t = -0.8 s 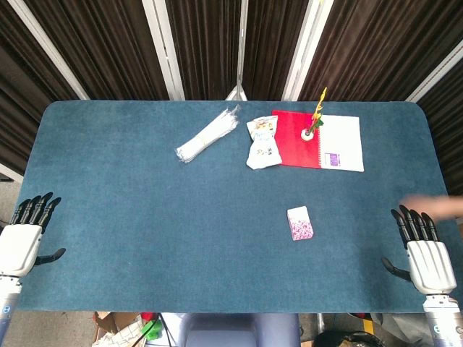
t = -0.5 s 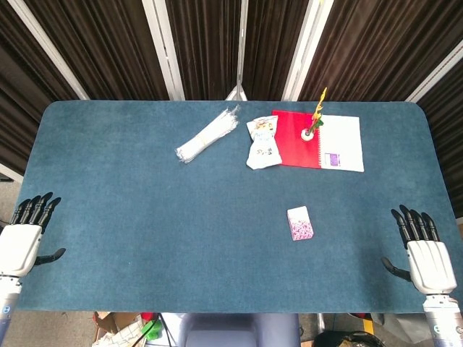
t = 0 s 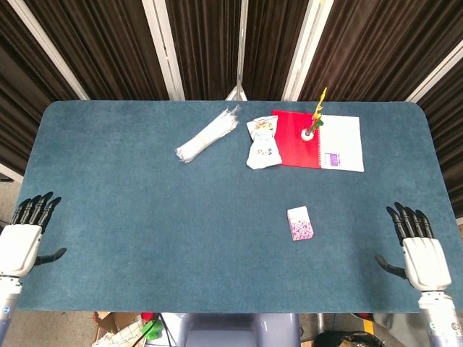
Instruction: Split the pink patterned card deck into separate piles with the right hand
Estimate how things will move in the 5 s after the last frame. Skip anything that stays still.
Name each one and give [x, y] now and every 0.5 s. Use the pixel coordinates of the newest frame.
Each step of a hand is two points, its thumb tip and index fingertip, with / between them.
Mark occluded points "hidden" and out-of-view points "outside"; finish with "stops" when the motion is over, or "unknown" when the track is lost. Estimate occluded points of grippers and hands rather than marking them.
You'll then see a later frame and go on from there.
pink patterned card stack: [300, 223] [300, 223] [300, 223] [300, 223] [300, 223] [299, 225] [303, 220] [312, 214] [319, 213] stops
pink patterned card stack: [300, 224] [300, 224] [300, 224] [300, 224] [300, 224] [299, 226] [303, 221] [312, 215] [319, 213] stops
right robot hand: [376, 256]/[387, 207] [334, 245]/[334, 198] [303, 238]/[294, 192] [300, 240]/[289, 197] [302, 241]/[294, 203] [302, 242]/[296, 207] [307, 237]/[301, 202] [315, 232]/[311, 198] [321, 229]/[319, 194] [323, 230]/[322, 191] [323, 228]/[321, 195]

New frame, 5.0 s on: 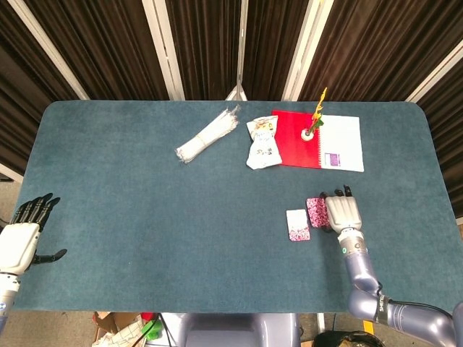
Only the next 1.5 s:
pink patterned card stack: [318, 212] [306, 207] [281, 218] [260, 226]
right robot hand: [323, 228]/[321, 195] [311, 223]/[308, 189] [290, 233]/[281, 194] [273, 241]/[259, 198]

